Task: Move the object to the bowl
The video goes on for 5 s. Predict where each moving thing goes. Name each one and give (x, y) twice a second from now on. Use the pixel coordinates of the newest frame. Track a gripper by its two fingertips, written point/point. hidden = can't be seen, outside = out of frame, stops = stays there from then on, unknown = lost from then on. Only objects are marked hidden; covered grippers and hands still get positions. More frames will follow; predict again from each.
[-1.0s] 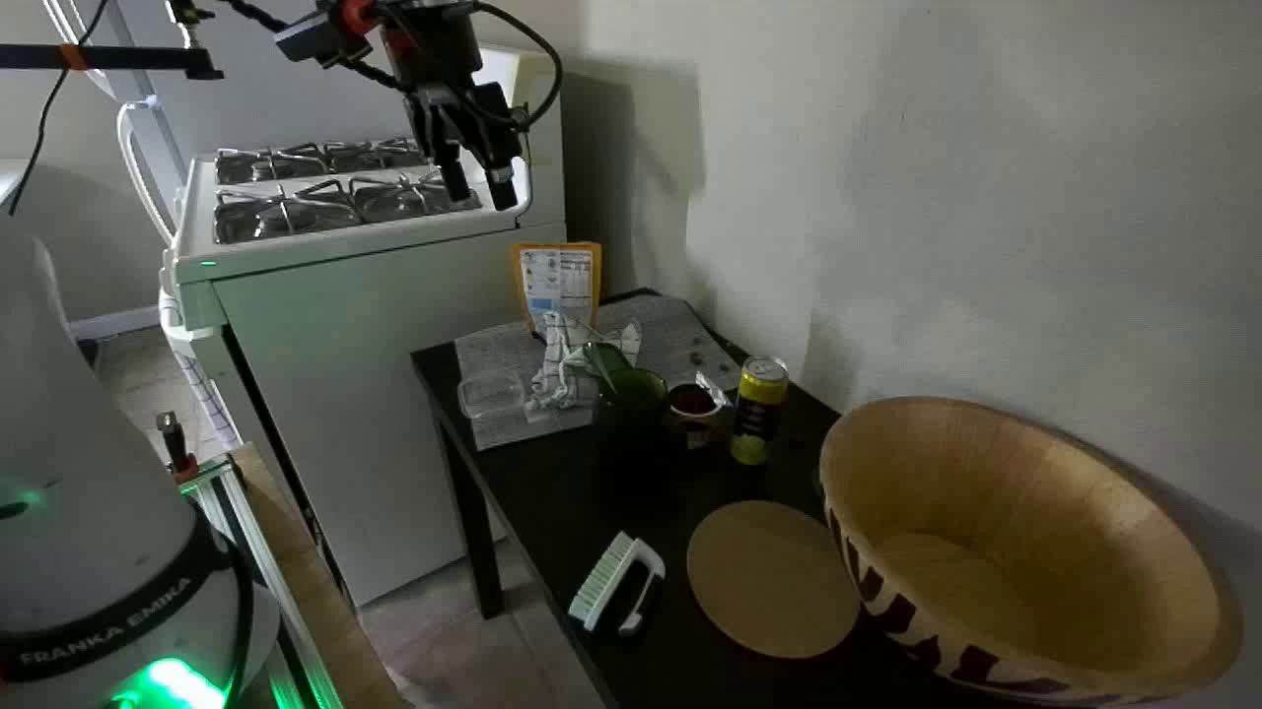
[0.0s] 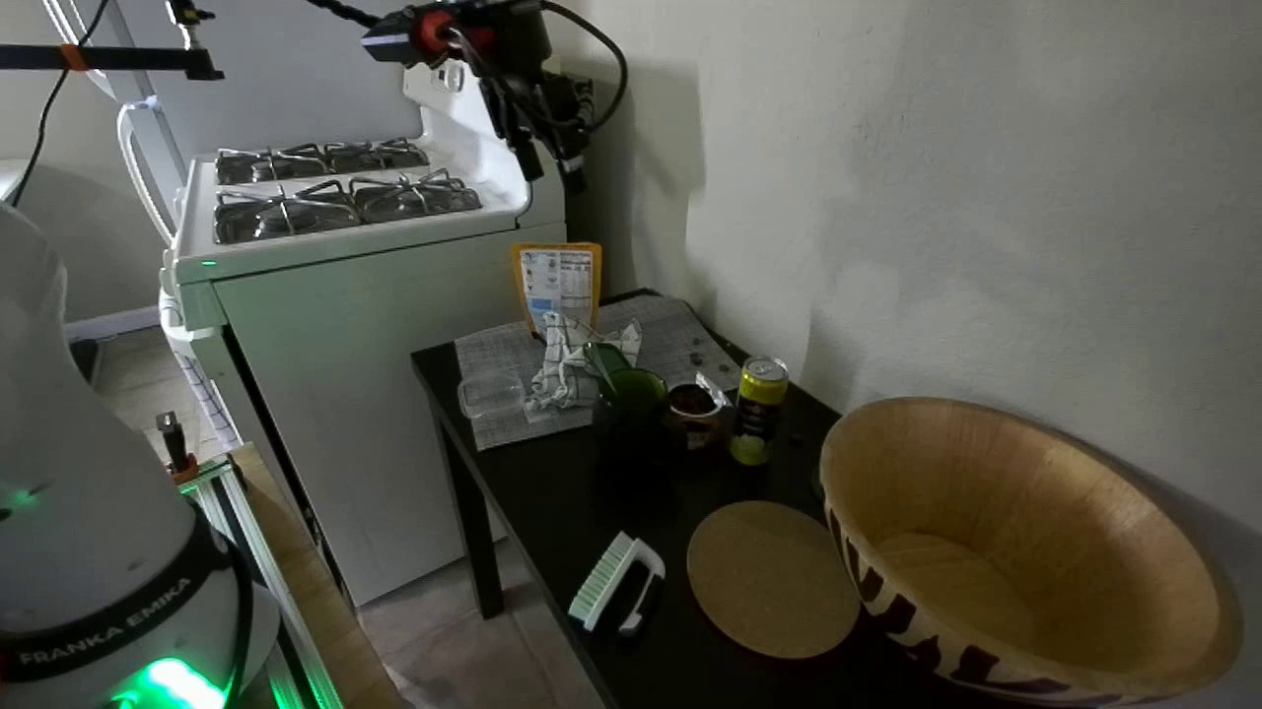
gripper: (578, 193)/(537, 181) (686, 239)/(647, 221) (791, 289)/(755, 264) (773, 325)/(731, 305) (769, 334)/(720, 310) (772, 359)/(715, 325) (778, 357)/(721, 322) (791, 368)/(735, 335) (790, 384)/(735, 351) (794, 388)/(741, 355) (785, 389)/(750, 366)

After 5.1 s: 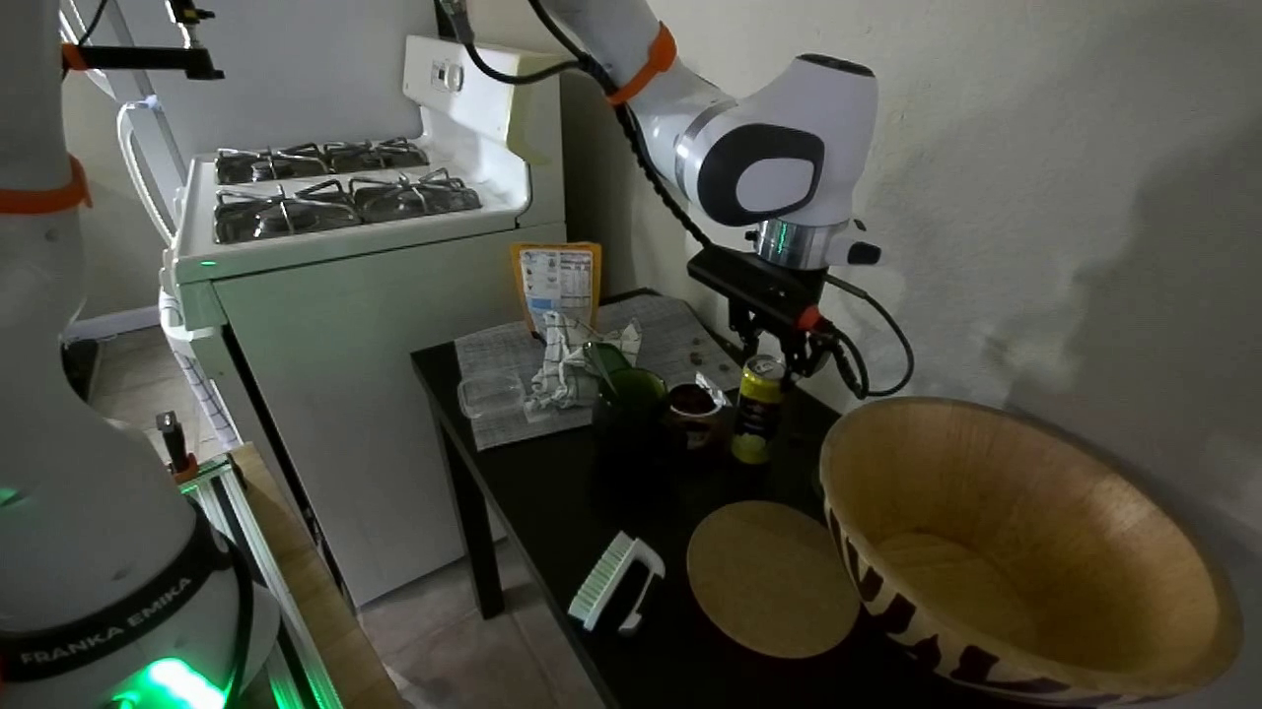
yellow and blue can: (757, 410) (747, 382) (797, 258) (908, 312) (977, 366) (985, 417) (988, 465) (997, 496) (984, 515) stops
gripper: (786, 389)/(750, 366) (776, 363)/(738, 340) (838, 223)/(789, 203) (998, 219)/(939, 192) (1036, 370)/(990, 327) (1034, 407)/(995, 364) (1034, 462)/(997, 415) (1051, 496)/(1014, 446) (1027, 511)/(993, 462) (1037, 511)/(985, 441) (1044, 430)/(972, 365)

